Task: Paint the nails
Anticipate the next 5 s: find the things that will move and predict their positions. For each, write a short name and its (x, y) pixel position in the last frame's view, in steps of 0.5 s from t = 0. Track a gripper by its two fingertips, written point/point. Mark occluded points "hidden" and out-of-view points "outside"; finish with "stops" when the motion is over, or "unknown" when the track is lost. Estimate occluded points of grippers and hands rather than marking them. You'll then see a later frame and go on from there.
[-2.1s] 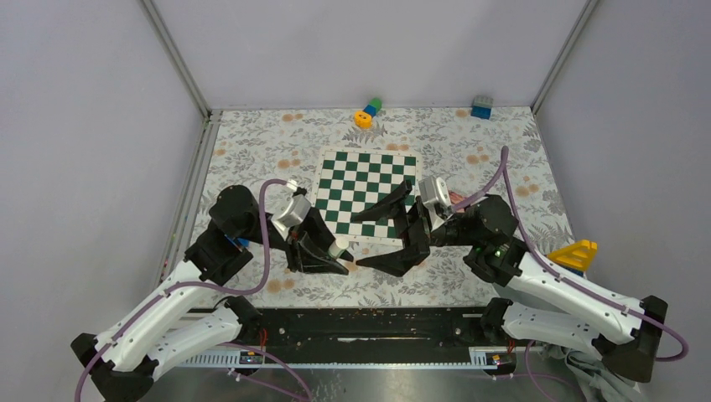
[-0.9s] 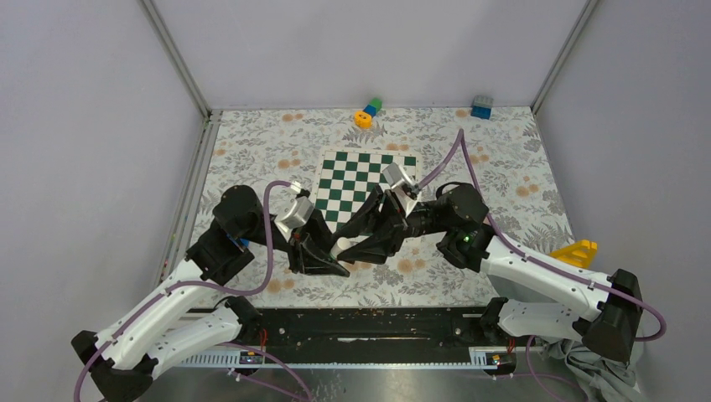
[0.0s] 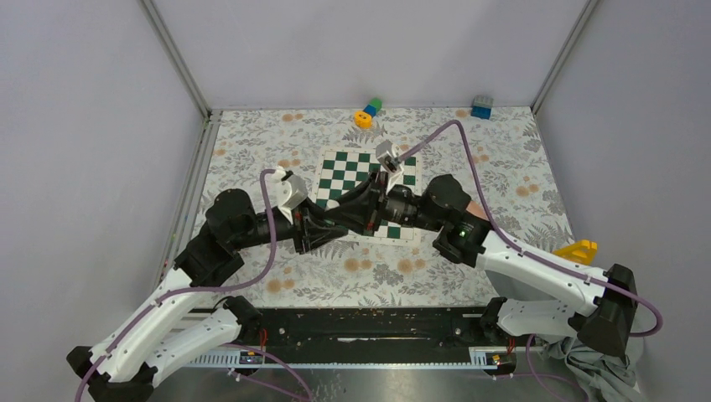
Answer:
green nail polish bottle: hidden hidden (325, 205) (336, 218) (338, 244) (339, 252) (338, 252) hidden hidden hidden (348, 234)
white nail polish brush cap: (332, 204) hidden (328, 199) (341, 209) (343, 235) (344, 243) (343, 240) (335, 219) hidden hidden (353, 227)
robot's left gripper: (346, 222)/(348, 230) (327, 210)/(332, 215) (333, 207)/(339, 212) (349, 224)/(351, 232) (355, 255)/(352, 264) (356, 263)/(353, 272) (356, 263)/(353, 272) (354, 241)/(355, 250) (336, 217)/(341, 223) (331, 207)/(336, 213) (353, 230)/(356, 238)
robot's right gripper: (322, 214)/(325, 206) (314, 197)/(320, 195) (327, 191)/(344, 184) (351, 224)/(363, 197) (355, 264)/(349, 224) (341, 260)/(335, 232) (334, 251)/(332, 242) (329, 231)/(330, 222) (313, 205)/(317, 200) (318, 202)/(335, 194) (361, 207)/(373, 182)

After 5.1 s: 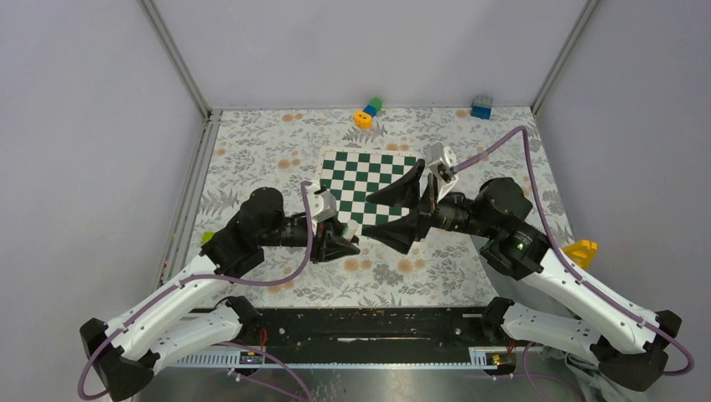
green nail polish bottle: (348, 234) (349, 244) (349, 245) (348, 240) (342, 226) (336, 218) (336, 214) hidden hidden (317, 227) hidden
white nail polish brush cap: (353, 227) (353, 235) (353, 236) (352, 230) (347, 217) (343, 211) hidden hidden hidden (370, 207) hidden
robot's left gripper: (359, 242)/(360, 250) (364, 257)/(362, 266) (365, 258)/(363, 266) (365, 255)/(363, 264) (354, 226)/(357, 233) (346, 215)/(351, 222) (346, 215)/(350, 221) (345, 214)/(350, 221) (340, 210)/(352, 226) (319, 193)/(344, 219) (250, 182)/(287, 185)
robot's right gripper: (362, 228)/(367, 197) (359, 251)/(357, 221) (353, 246)/(351, 226) (347, 243)/(346, 233) (341, 216)/(344, 210) (344, 212)/(352, 204) (337, 203)/(347, 195) (334, 207)/(341, 203) (334, 204)/(340, 201) (380, 199)/(388, 196) (423, 221)/(431, 220)

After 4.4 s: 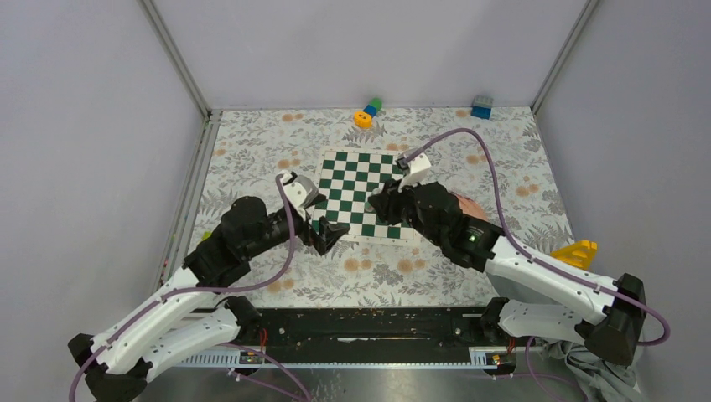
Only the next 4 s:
white nail polish brush cap: (370, 207) hidden hidden hidden hidden hidden (425, 225) stops
robot's left gripper: (326, 197)/(350, 225) (250, 181)/(287, 185) (250, 184)/(287, 187) (249, 185)/(286, 187) (250, 186)/(286, 188) (250, 188)/(287, 189) (229, 191)/(265, 185) (210, 188)/(247, 179) (202, 187)/(240, 178)
robot's right gripper: (370, 197)/(378, 194) (421, 223)/(429, 221) (427, 217)/(435, 217) (424, 221)/(432, 221) (421, 221)/(434, 221) (416, 219)/(444, 220) (445, 193)/(477, 198) (481, 187)/(516, 194) (493, 185)/(530, 190)

